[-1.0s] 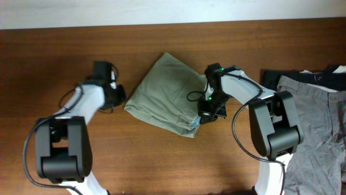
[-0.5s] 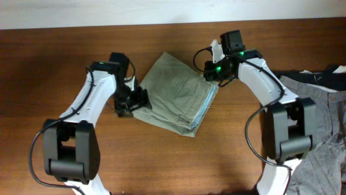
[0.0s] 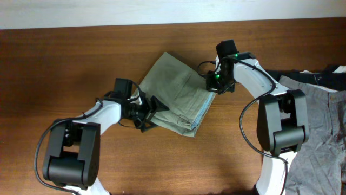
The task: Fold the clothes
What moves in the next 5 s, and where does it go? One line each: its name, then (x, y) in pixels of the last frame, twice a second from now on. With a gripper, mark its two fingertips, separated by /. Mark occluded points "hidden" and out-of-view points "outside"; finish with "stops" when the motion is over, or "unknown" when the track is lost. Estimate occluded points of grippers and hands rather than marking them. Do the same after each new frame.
folded khaki shorts: (171, 95) (176, 91) (177, 91) (125, 56) (88, 77) (82, 84) (79, 74) stops
robot's left gripper: (157, 124)/(169, 109) (155, 113)/(159, 108) (160, 110)/(164, 106) (129, 57)/(129, 57) (68, 98)/(71, 95) (74, 89)/(74, 89) (87, 77)/(87, 77) (75, 59)/(97, 62) (75, 82)/(110, 93) stops
robot's right gripper: (210, 90)/(211, 90) (212, 93)/(213, 93) (212, 94)/(213, 94) (220, 76)/(221, 76) (221, 77)/(222, 78) (220, 76)/(222, 76) (220, 77)/(222, 77) (229, 59)/(249, 58) (233, 83)/(264, 81) (249, 73)/(288, 58) (237, 125)/(265, 120)

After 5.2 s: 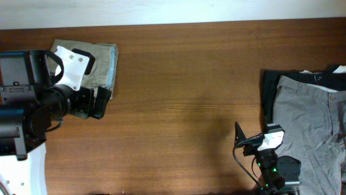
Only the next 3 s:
robot's left gripper: (75, 83)/(110, 94) (75, 83)/(110, 94) (87, 85)/(120, 96) (99, 121)/(128, 129) stops

